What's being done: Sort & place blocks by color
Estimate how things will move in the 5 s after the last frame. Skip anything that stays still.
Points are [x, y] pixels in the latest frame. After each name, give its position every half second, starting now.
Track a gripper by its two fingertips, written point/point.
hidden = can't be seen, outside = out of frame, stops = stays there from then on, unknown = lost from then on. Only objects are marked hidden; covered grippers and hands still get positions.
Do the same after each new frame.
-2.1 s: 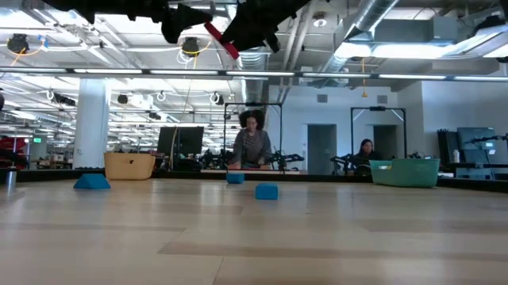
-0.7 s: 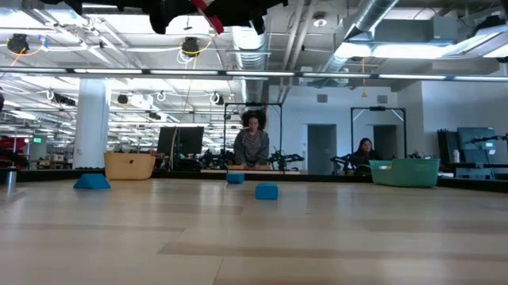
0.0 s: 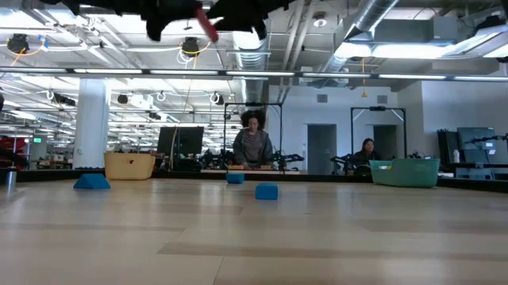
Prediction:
red rectangular block: [205, 21] [179, 78] [126, 125] [124, 141] [122, 155] [117, 157] stops
robot's left gripper: [200, 15]/[201, 9] [176, 70]/[181, 67] [123, 116]/[131, 116] [123, 138]/[132, 139] [119, 142]/[132, 144] [135, 112]/[149, 108] [145, 100]/[159, 94] [147, 101]/[161, 96] [151, 102]/[163, 95] [149, 95]/[163, 87] [180, 86]/[193, 72]
robot's right gripper: [206, 11]/[212, 24] [225, 49]/[235, 61] [229, 80]/[240, 90] [229, 81]/[241, 91] [223, 98]/[235, 108] [218, 120]/[231, 130] [228, 151]/[241, 157] [235, 158]/[246, 161] [228, 158]/[236, 160] [244, 143]/[252, 148] [268, 125]/[275, 135]

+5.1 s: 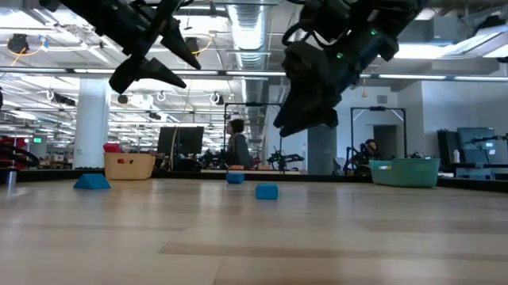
long blue rectangular block: [267, 192] [267, 192] [267, 192] [280, 190] [280, 190] [277, 190] [276, 190] [279, 166] [297, 144] [294, 132] [250, 81]
robot's left gripper: [186, 84]/[199, 69] [174, 98]/[187, 83] [146, 98]/[150, 82] [112, 114]/[114, 103] [114, 114]/[116, 104] [113, 114]/[116, 104] [112, 115]/[114, 104] [114, 115]/[117, 104] [133, 98]/[142, 84] [146, 88]/[155, 72] [176, 71]/[189, 46]
robot's right gripper: [274, 125]/[281, 135] [271, 109]/[280, 123] [240, 153]/[258, 160] [246, 175]/[272, 177] [267, 181]/[300, 179] [266, 197]/[294, 195] [279, 196]/[291, 194] [289, 186]/[299, 183] [300, 151]/[307, 149] [297, 143]/[304, 149] [248, 79]/[253, 84]

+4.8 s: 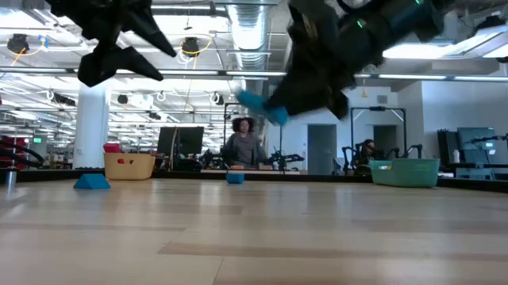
long blue rectangular block: [262, 107] [231, 43] [229, 42] [228, 42] [228, 43] [233, 46] [235, 46] [233, 42] [207, 45] [163, 52] hidden
robot's left gripper: [163, 77]/[174, 57] [197, 55]/[211, 20] [222, 56]/[234, 19] [225, 50]/[232, 30] [231, 36]/[231, 36] [233, 33]/[233, 33] [229, 48]/[235, 28] [228, 53]/[235, 32] [231, 43]/[232, 40] [200, 48]/[201, 45] outside
robot's right gripper: [266, 110]/[271, 118] [238, 56]/[241, 58] [236, 55]/[238, 55] [236, 56]/[237, 54] [236, 56]/[238, 54] [239, 55]/[241, 53] [248, 61]/[250, 57] [242, 50]/[244, 46] [241, 50]/[243, 47] [229, 44]/[240, 57] [221, 58]/[235, 75]

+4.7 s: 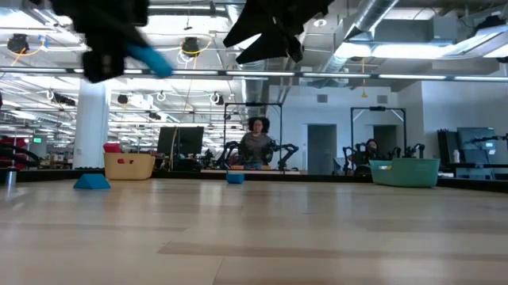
robot's left gripper: [150, 55]/[150, 51] outside outside outside outside outside outside [66, 92]/[50, 91] [107, 143]/[98, 146] [109, 155]/[116, 154] [90, 172]/[113, 172]
robot's right gripper: [226, 45]/[239, 62] [212, 81]/[228, 99] [201, 92]/[218, 111] [203, 96]/[218, 114] [204, 97]/[219, 115] [204, 100]/[220, 118] [194, 73]/[211, 92] [208, 58]/[227, 77] [217, 68]/[229, 82] [232, 76]/[241, 88] [234, 79]/[244, 91]

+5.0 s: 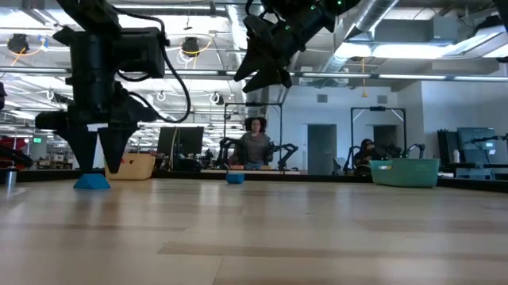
blue triangular block: [92, 182] [92, 182] [92, 182] [92, 182] [89, 183] [95, 131] [71, 82] [28, 35] [2, 6] hidden hidden
robot's left gripper: [90, 172]/[113, 172] [104, 171]/[105, 175] [108, 175]/[92, 180] [97, 189]/[78, 195] [91, 188]/[84, 190] [102, 145]/[101, 143] [95, 86]/[93, 77] [33, 61]/[19, 44] outside outside outside
robot's right gripper: [234, 79]/[244, 91] [229, 72]/[238, 86] [227, 69]/[236, 83] [228, 70]/[238, 85] [228, 69]/[237, 84] [227, 72]/[240, 84] [221, 64]/[235, 78] [219, 59]/[227, 70] [215, 53]/[217, 55] [216, 48]/[217, 49] [220, 51]/[221, 52]

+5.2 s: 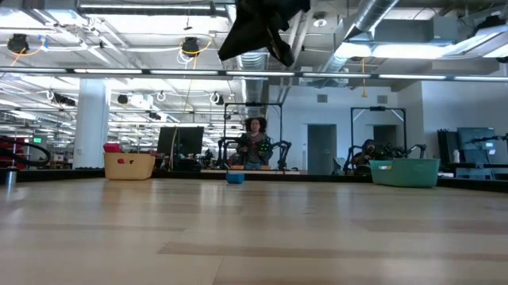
small blue block: [235, 178] [235, 178] [235, 178] [235, 178] [235, 178] [235, 178] [234, 178] [233, 178] [229, 176] [212, 168] [195, 160]
robot's left gripper: outside outside outside [63, 70]/[73, 58] [170, 93]/[184, 90] [224, 152]/[238, 148] [248, 161]/[263, 158] [233, 180]/[249, 179] [231, 182]/[247, 180] [223, 184]/[239, 183] [212, 170]/[219, 171]
robot's right gripper: [221, 56]/[221, 57] [224, 78]/[225, 79] [236, 111]/[237, 112] [243, 110]/[243, 111] [252, 76]/[252, 76] [268, 81]/[269, 82] [272, 85]/[272, 85] [278, 90]/[278, 90] stops

